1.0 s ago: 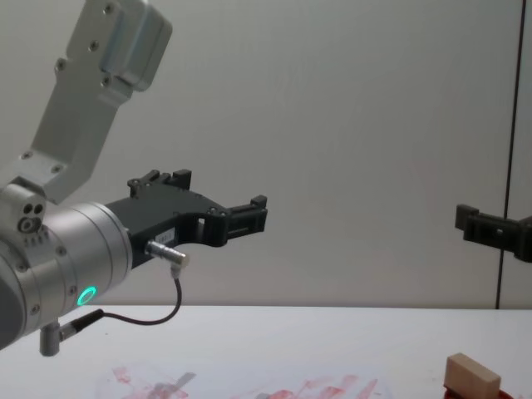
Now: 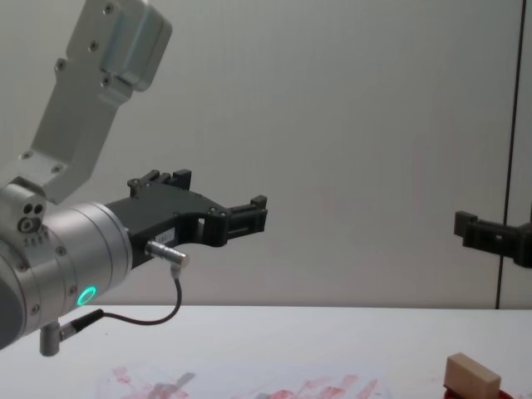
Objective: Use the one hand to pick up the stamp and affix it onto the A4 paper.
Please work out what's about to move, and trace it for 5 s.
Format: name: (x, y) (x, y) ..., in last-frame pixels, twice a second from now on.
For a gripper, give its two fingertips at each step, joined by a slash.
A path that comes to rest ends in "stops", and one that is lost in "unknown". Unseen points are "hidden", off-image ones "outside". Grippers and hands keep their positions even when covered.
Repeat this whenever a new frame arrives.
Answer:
wooden block stamp: (472, 379) (472, 379) (472, 379) (472, 379) (472, 379) (472, 379) (463, 360) (410, 335) (368, 360) (352, 389) (351, 397)
right gripper: (460, 222)/(530, 207) (461, 269)/(530, 254) (463, 328)/(530, 310) (446, 359)/(513, 337) (437, 374)/(493, 356) (451, 374)/(477, 364) (447, 355)/(469, 346) (396, 330)/(417, 320) (355, 355)/(375, 345) (337, 385)/(358, 374) (336, 394)/(356, 383)

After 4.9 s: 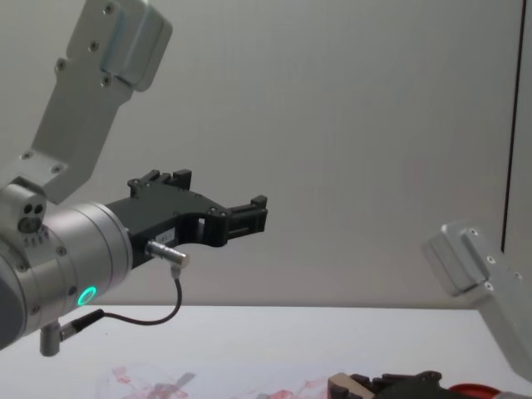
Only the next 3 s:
wooden block stamp: (351, 397) (351, 397) (373, 347) (430, 338) (457, 344) (465, 359) (472, 375)
right gripper: (336, 394)/(356, 383) (336, 394)/(356, 383) (360, 341)/(380, 331) (416, 330)/(436, 321) (439, 332)/(467, 321) (441, 342)/(481, 327) (443, 351)/(495, 334)

